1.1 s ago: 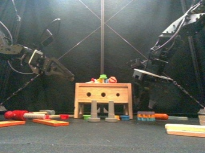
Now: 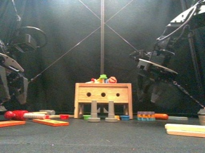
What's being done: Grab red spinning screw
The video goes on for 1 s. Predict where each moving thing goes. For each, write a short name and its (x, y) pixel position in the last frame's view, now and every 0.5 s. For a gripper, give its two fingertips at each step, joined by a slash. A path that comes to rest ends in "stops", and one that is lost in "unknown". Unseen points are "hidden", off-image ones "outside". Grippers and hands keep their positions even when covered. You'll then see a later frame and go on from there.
left gripper: (7, 100)/(24, 103) (12, 105)/(29, 105) (15, 116)/(31, 112)
right gripper: (140, 101)/(153, 102) (142, 104)/(155, 105) (143, 107)/(156, 107)

